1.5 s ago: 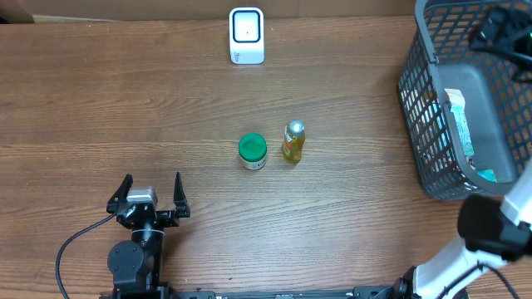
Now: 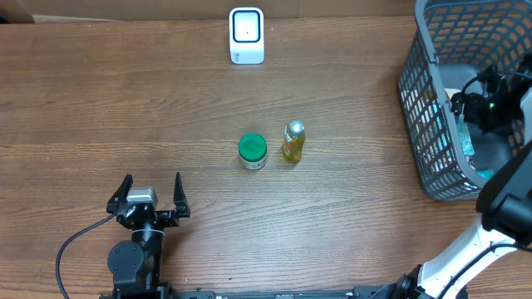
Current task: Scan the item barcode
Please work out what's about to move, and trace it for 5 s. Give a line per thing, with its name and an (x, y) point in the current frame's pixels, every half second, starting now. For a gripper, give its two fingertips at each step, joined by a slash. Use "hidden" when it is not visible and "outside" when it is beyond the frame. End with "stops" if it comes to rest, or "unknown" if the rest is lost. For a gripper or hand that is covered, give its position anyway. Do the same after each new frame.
small yellow bottle with silver cap: (293, 142) (293, 142) (293, 142) (293, 142) (293, 142) (293, 142) (293, 142) (293, 142) (293, 142) (285, 145) (275, 148)
brown and cream snack bag: (442, 126) (446, 129) (449, 131) (470, 78) (478, 47) (426, 68) (362, 99) (341, 128) (329, 141) (315, 147) (305, 151)
flat teal packet: (460, 131) (462, 131) (464, 131) (485, 82) (494, 48) (440, 68) (372, 100) (347, 131) (336, 144) (323, 150) (311, 154)
robot's right gripper: (442, 116)/(477, 124) (437, 117)/(464, 128) (450, 123)/(451, 123) (490, 61)/(491, 61) (489, 30)/(490, 31) (425, 30)/(426, 30) (358, 90)/(359, 91) (341, 120)/(342, 120) (331, 136)/(332, 136) (319, 141)/(320, 141) (308, 145)/(309, 145)

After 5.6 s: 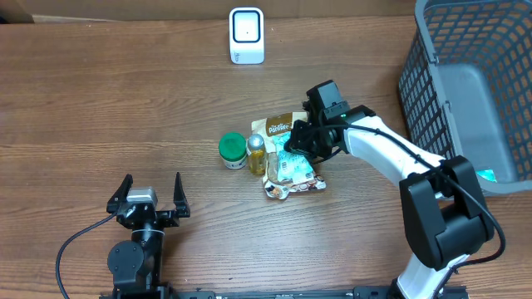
robot's right gripper: (289, 149)/(291, 150) (289, 145)/(305, 149) (301, 114)/(322, 115) (396, 23)/(438, 34) (501, 48)/outside (509, 108)/outside (496, 145)/(514, 180) (479, 160)/(491, 192) (471, 160)/(479, 186) (458, 151)/(474, 179) (465, 151)/(475, 179)

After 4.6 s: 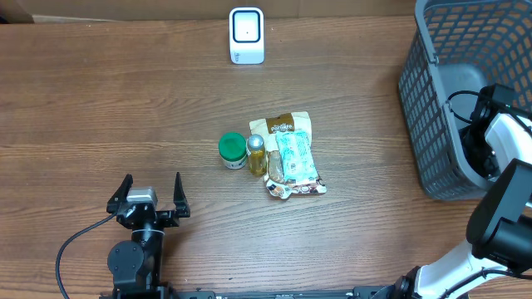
small teal and white tissue pack: hidden hidden hidden (490, 115) (495, 57) (452, 54) (362, 91) (302, 138) (285, 155) (278, 158) (273, 159)
robot's right gripper: (458, 151)/(473, 178) (466, 151)/(475, 178) (473, 160)/(478, 172) (492, 103)/(497, 112) (515, 33)/(524, 42) (448, 58)/(456, 64) (357, 93)/(365, 96) (298, 140)/(307, 140) (283, 158)/(295, 159) (283, 154)/(299, 155) (290, 116)/(307, 119)

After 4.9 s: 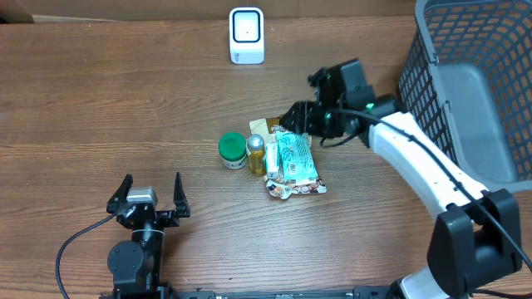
grey plastic basket: (477, 100) (477, 100) (477, 100) (477, 100) (477, 100) (477, 100) (479, 100) (491, 100) stops
robot's right gripper: (284, 122)/(301, 125) (300, 108)/(320, 110) (299, 108)/(334, 109) (384, 30)/(436, 34) (423, 30)/(479, 38) (356, 75)/(363, 74) (406, 87)/(415, 87) (432, 89)/(442, 90) (405, 36)/(415, 35) (483, 24)/outside (486, 24)/outside

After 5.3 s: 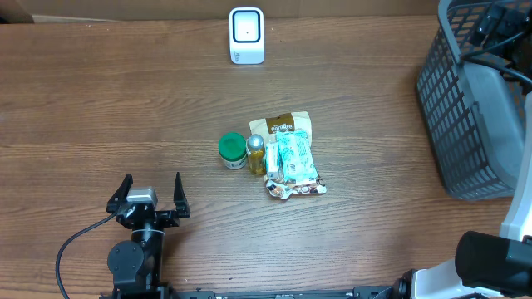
robot's left gripper: (132, 176)/(177, 174) (132, 176)/(177, 174) (132, 176)/(177, 174) (131, 175)/(176, 173) (118, 163)/(172, 167) (155, 142)/(193, 140) (179, 148)/(201, 142) (184, 148)/(216, 148) (206, 145)/(236, 145) (215, 143)/(248, 144) (217, 146)/(251, 147)

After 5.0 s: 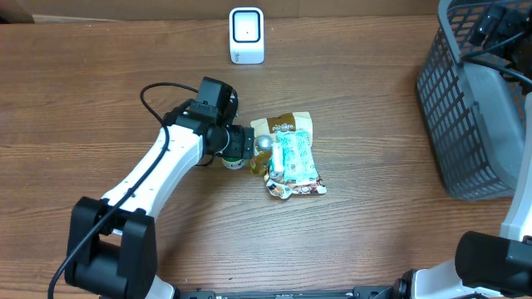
green-lidded jar: (233, 150) (230, 153) (216, 167) (213, 169) (214, 173) (216, 178) (216, 178) (216, 175) stops
robot's left gripper: (217, 146)/(251, 147) (217, 156)/(242, 158) (194, 174)/(225, 177) (191, 169)/(225, 173) (202, 169)/(229, 175) (194, 178)/(230, 171) (199, 176)/(234, 176) (202, 175)/(229, 175) (195, 174)/(233, 172) (197, 174)/(232, 173) (199, 178)/(232, 177)

